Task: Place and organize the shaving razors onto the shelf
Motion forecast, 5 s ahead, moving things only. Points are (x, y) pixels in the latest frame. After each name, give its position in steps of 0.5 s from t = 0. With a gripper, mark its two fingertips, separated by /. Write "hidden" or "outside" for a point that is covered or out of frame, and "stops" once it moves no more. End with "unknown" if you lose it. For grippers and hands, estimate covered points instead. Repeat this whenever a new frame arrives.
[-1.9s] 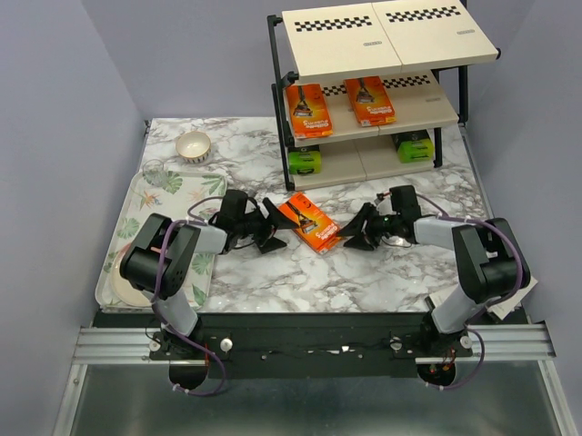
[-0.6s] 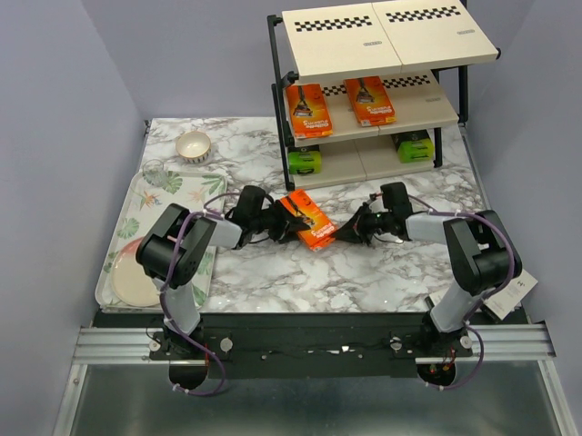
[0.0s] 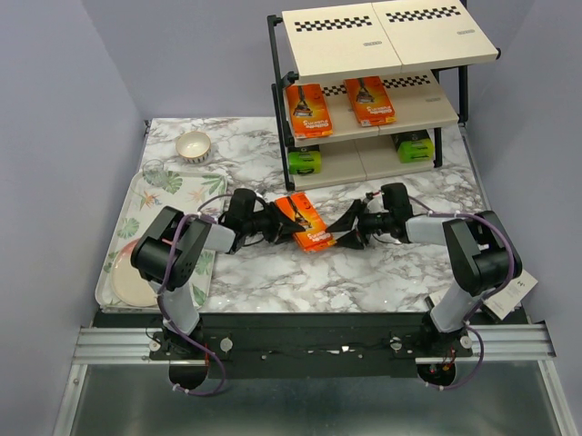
orange razor pack: (305, 222) (310, 221) (322, 213) (365, 188) (406, 156) (425, 128) (436, 109) (439, 99) (433, 100) (429, 101) (428, 101)
robot's left gripper: (301, 233)/(304, 229) (306, 231)/(308, 227) (297, 232)/(308, 216) (278, 227)/(291, 214) (277, 228)/(291, 216) (275, 234)/(288, 222) (275, 236)/(289, 224) (273, 241)/(288, 231) stops
robot's right gripper: (326, 230)/(333, 243) (326, 232)/(331, 241) (334, 227)/(336, 229) (388, 210)/(389, 213) (422, 174)/(423, 176) (440, 153)/(441, 156) (451, 131)/(451, 134) (453, 120)/(454, 123) (450, 119)/(450, 123) (446, 115)/(447, 122) (445, 114)/(446, 133)

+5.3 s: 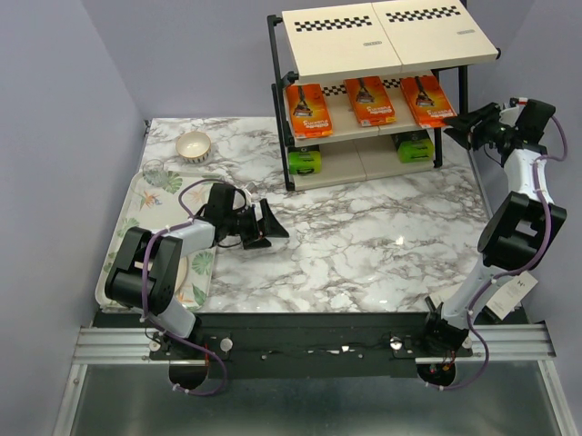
white Harry's razor box: (459, 294) (459, 294) (459, 294) (459, 294) (459, 294) (459, 294) (459, 294) (459, 294) (459, 284) (452, 277) (448, 280)
robot's left gripper: (272, 243)/(288, 234) (272, 243)/(289, 235) (276, 245)/(293, 239) (273, 244)/(292, 238) (265, 238)/(285, 232) (269, 231)/(288, 222) (264, 233)/(285, 225) (263, 233)/(284, 226) stops
robot's right gripper: (444, 121)/(444, 131) (446, 120)/(446, 120) (448, 112)/(448, 116) (443, 131)/(447, 147) (435, 238)/(453, 256) (453, 229)/(478, 243) (456, 284)/(466, 283) (468, 314)/(468, 314) (481, 283)/(481, 283) (453, 269)/(453, 269) (458, 251)/(470, 246)

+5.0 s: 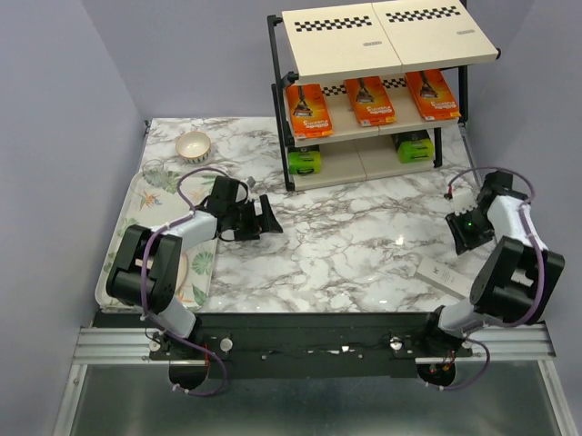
white Harry's razor box: (448, 280) (448, 280) (451, 277) (435, 210) (425, 141) (424, 69) (423, 42) stops
robot's left gripper: (261, 236)/(282, 230) (262, 236)/(283, 229) (261, 238)/(282, 231) (261, 236)/(282, 230) (264, 225)/(285, 218) (261, 238)/(281, 230) (261, 238)/(281, 229) (261, 237)/(280, 228) (261, 237)/(279, 227) (259, 238)/(276, 227) (257, 239)/(275, 228)
robot's right gripper: (457, 253)/(467, 249) (439, 286)/(454, 265) (436, 284)/(448, 263) (442, 227)/(455, 212) (411, 116)/(429, 108) (429, 9)/(454, 7) (410, 13)/(441, 12) (418, 2)/(459, 2) (414, 43)/(454, 41) (400, 59)/(437, 55) (407, 62)/(436, 59)

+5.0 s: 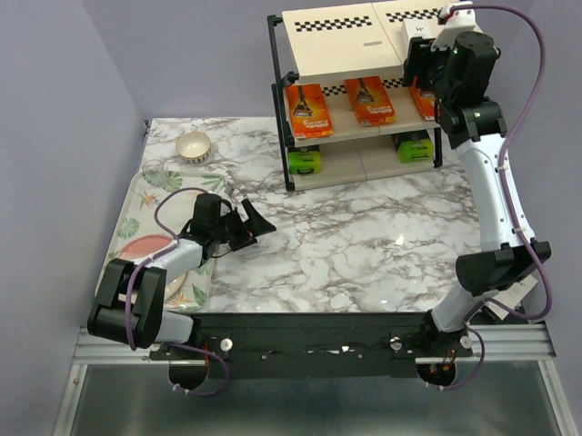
white Harry's razor box: (421, 46) (435, 36) (434, 26) stops
white Harry's razor box: (509, 293) (509, 293) (509, 293) (509, 293) (509, 293) hidden hidden hidden (389, 238) stops
robot's left gripper: (257, 239)/(275, 228) (255, 240)/(272, 229) (254, 239)/(271, 227) (253, 238)/(269, 225) (253, 239)/(269, 226) (252, 241)/(268, 227) (251, 240)/(267, 226) (249, 239)/(266, 224) (241, 238)/(260, 225) (230, 235)/(248, 221) (228, 235)/(246, 222)
robot's right gripper: (407, 62)/(436, 59) (428, 51)/(454, 48) (422, 37)/(452, 33) (441, 60)/(483, 59) (452, 219)/(486, 223) (492, 277)/(528, 284) (487, 295)/(520, 302) (468, 273)/(492, 274) (394, 244)/(410, 235) (379, 248)/(399, 234) (379, 241)/(395, 230)

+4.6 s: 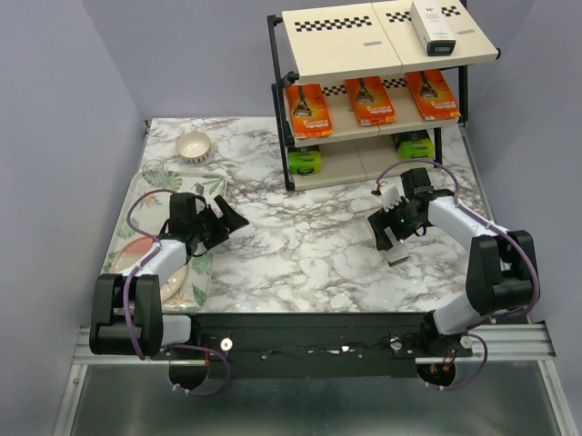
white Harry's razor box: (389, 238) (388, 237) (389, 191) (383, 63) (341, 106) (329, 224) (327, 240) stops
robot's left gripper: (229, 235)/(247, 221) (228, 235)/(246, 222) (228, 233)/(246, 218) (229, 229)/(246, 214) (229, 232)/(246, 218) (229, 229)/(247, 217) (289, 217)/(310, 228) (309, 234)/(334, 244) (313, 233)/(336, 242) (315, 236)/(340, 242) (317, 239)/(330, 238)
robot's right gripper: (378, 247)/(398, 234) (379, 240)/(394, 230) (382, 195)/(397, 185) (374, 66)/(395, 55) (335, 40)/(358, 32) (337, 29)/(364, 20) (375, 148)/(405, 128) (386, 199)/(418, 184) (386, 204)/(417, 190) (387, 205)/(418, 192) (374, 224)/(397, 202)

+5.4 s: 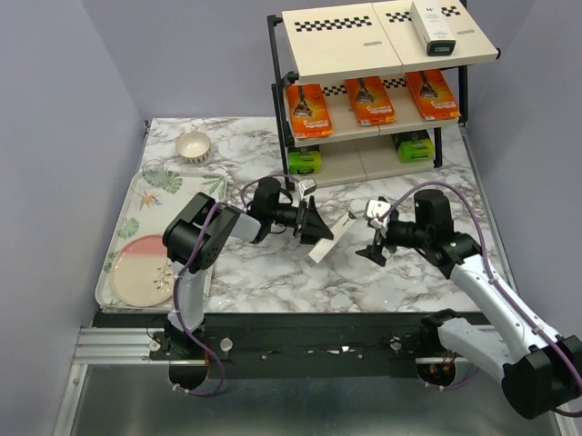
white Harry's razor box: (332, 237) (332, 251) (331, 257) (330, 262) (327, 250) (307, 171) (328, 67) (329, 29) (324, 36) stops
robot's left gripper: (329, 242)/(333, 235) (332, 257)/(334, 251) (331, 260)/(333, 256) (332, 264)/(334, 262) (299, 214)/(308, 215) (241, 187)/(255, 185) (242, 199)/(256, 195) (242, 203)/(257, 199) (242, 198)/(257, 194) stops
robot's right gripper: (356, 250)/(364, 219) (346, 239)/(345, 206) (352, 258)/(340, 228) (345, 253)/(335, 236) (353, 256)/(348, 245) (322, 170)/(323, 159) (335, 40)/(339, 40) (340, 35)/(349, 42) (347, 29)/(362, 36) (329, 11)/outside (328, 27)/(356, 15)

